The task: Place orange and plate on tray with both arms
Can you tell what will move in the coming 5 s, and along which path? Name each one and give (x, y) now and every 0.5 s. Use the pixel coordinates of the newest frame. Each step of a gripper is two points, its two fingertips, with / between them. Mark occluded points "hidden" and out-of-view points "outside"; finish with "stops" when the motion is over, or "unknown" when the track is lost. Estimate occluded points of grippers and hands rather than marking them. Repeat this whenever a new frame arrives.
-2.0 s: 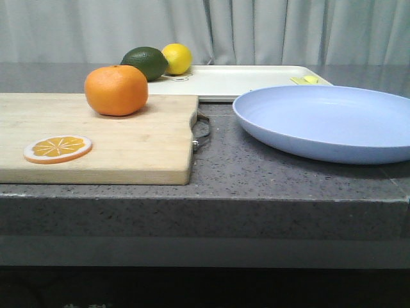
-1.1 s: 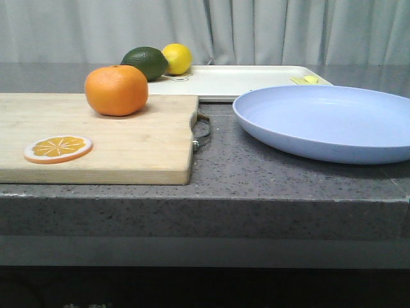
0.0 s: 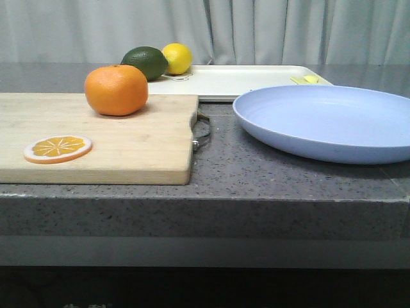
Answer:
whole orange: (116, 90) (116, 90) (116, 90) (116, 90) (116, 90) (116, 90) (115, 88) (184, 65) (282, 76) (317, 95) (319, 99)
robot's left gripper: outside outside outside outside (48, 12)/(98, 18) (103, 73)/(144, 83) (110, 91)/(144, 101) (172, 52)/(208, 61) (288, 77)/(332, 88) (308, 101)/(356, 113) (310, 75)/(370, 84)

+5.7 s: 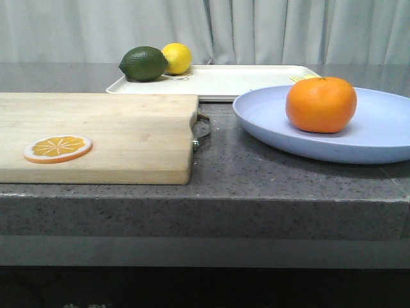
whole orange: (322, 105) (322, 105) (322, 105) (322, 105) (322, 105) (319, 103) (310, 85) (300, 55) (290, 25) (244, 21) (224, 53)
light blue plate: (334, 123) (334, 123) (334, 123) (334, 123) (334, 123) (331, 122) (324, 103) (315, 73) (307, 43) (258, 36) (236, 63)
robot's right gripper: outside outside outside outside outside outside outside outside outside (329, 35)/(332, 37) (299, 65)/(301, 67)

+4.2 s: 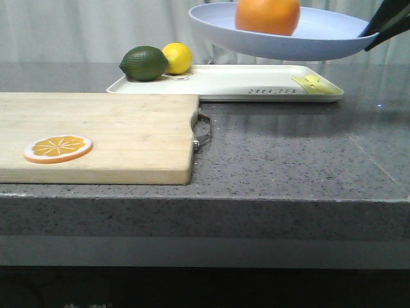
whole orange: (267, 13) (233, 32) (222, 62) (225, 65) stops
light blue plate: (283, 31) (246, 44) (233, 70) (237, 73) (236, 76) stops
robot's right gripper: (374, 36)/(378, 39) (316, 47)/(319, 49) (299, 71)/(302, 73) (297, 70)/(306, 76) (298, 35)/(317, 47) outside outside outside outside outside outside

